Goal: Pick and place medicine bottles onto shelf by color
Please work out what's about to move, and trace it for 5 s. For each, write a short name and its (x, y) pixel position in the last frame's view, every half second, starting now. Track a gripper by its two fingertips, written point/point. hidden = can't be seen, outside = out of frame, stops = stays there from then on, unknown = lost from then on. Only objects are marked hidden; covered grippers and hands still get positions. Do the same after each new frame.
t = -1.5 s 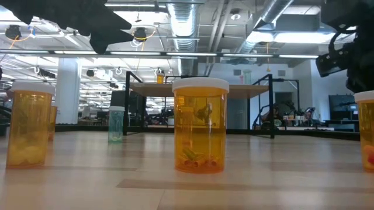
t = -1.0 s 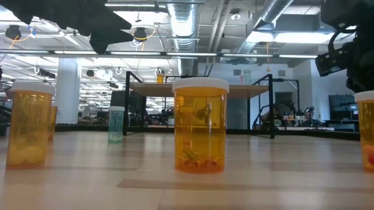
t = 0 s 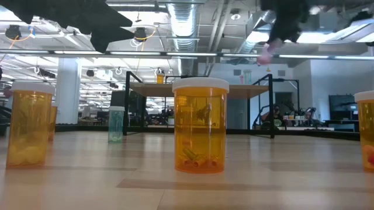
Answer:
small pink pill bottle: (268, 52) (248, 60) (227, 67) (229, 76) (230, 76) (229, 78) stops
robot's right gripper: (265, 42)/(266, 48) (227, 37)/(229, 41) (226, 62)/(228, 64) (225, 73)/(228, 75) (226, 74)/(229, 76) (225, 75)/(228, 77) (225, 77)/(228, 79) (223, 70)/(228, 73) (230, 37)/(235, 42) (235, 14)/(236, 23) (233, 20)/(231, 32)

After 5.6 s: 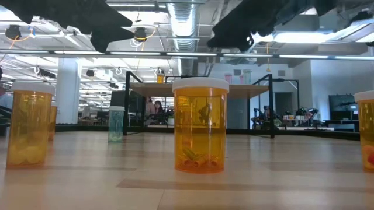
pink pill bottle: (186, 126) (186, 126) (186, 126) (186, 126) (186, 126) (187, 122) (194, 104) (209, 92) (225, 81) (231, 76) (230, 76)
robot's right gripper: (212, 34)/(208, 47) (199, 74)/(199, 82) (195, 77)/(196, 86) (181, 96)/(183, 103) (180, 106)/(184, 111) (181, 114)/(184, 117) (188, 79)/(189, 83) (221, 55)/(224, 57) (228, 69)/(232, 70) (229, 71)/(233, 74) (225, 65)/(231, 70)

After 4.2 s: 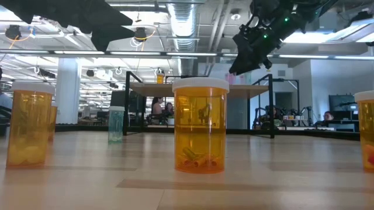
teal pill bottle: (116, 124) (116, 124) (116, 124) (116, 124) (116, 124) (116, 124) (116, 124) (117, 124) (118, 123) (119, 122) (138, 80)
robot's left gripper: (134, 34)/(132, 24) (134, 34)/(132, 24) (134, 34)/(132, 24) (133, 36)/(131, 27) (135, 43)/(133, 33) (121, 60)/(117, 51) (115, 87)/(111, 83) (121, 108)/(116, 107) (119, 117)/(114, 116) (121, 116)/(119, 115) (138, 74)/(138, 71)
robot's right gripper: (229, 72)/(233, 73) (227, 70)/(233, 73) (225, 62)/(231, 66) (231, 32)/(236, 38) (240, 7)/(241, 17) outside/(250, 2) outside/(245, 6) stops

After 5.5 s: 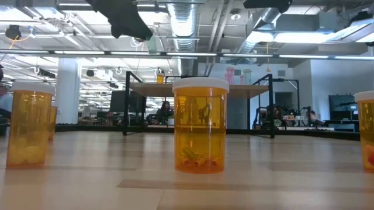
teal pill bottle: (151, 41) (158, 64) (157, 75) stops
robot's left gripper: (149, 40)/(151, 37) (156, 60)/(158, 58) (155, 76)/(158, 75) (154, 78)/(158, 77) (147, 60)/(151, 57) (134, 41)/(134, 34) (114, 53)/(112, 44) (86, 73)/(82, 65) (55, 89)/(50, 81) (53, 88)/(49, 80) (63, 88)/(56, 78)

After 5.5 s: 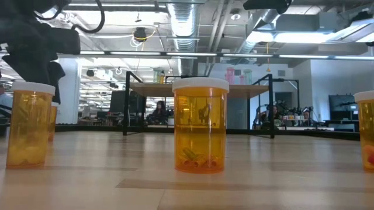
amber pill bottle with white cap: (45, 121) (45, 121) (30, 124) (7, 127) (6, 127) (6, 127) (6, 127) (8, 127) (14, 128) (23, 129) (27, 129)
robot's left gripper: (58, 103)/(49, 97) (54, 103)/(45, 97) (49, 113)/(40, 111) (45, 99)/(40, 95) (22, 98)/(24, 93) (9, 114)/(12, 116) (11, 110)/(15, 110) (18, 109)/(24, 109) outside/(7, 122) (4, 133)/(19, 133) (12, 131)/(31, 129)

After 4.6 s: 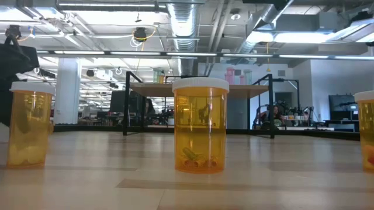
amber pill bottle with white cap: (25, 129) (27, 129) (41, 110) (84, 66) (128, 41) (141, 38) (147, 32) (150, 27) (151, 32) (153, 43) (146, 40)
robot's left gripper: (10, 133)/(26, 131) (15, 130)/(32, 128) (20, 121)/(32, 120) (81, 61)/(86, 51) (130, 45)/(135, 33) (135, 44)/(140, 32) (139, 39)/(143, 25) (142, 34)/(145, 18) (144, 36)/(147, 19) (141, 9)/outside outside
robot's right gripper: outside/(244, 1) outside/(244, 1) outside/(244, 1) outside/(218, 1) (177, 23)/(177, 9) (156, 44)/(157, 27) (156, 47)/(158, 22) (158, 45)/(157, 26) (159, 45)/(158, 30) (160, 58)/(163, 49) (153, 53)/(156, 53)

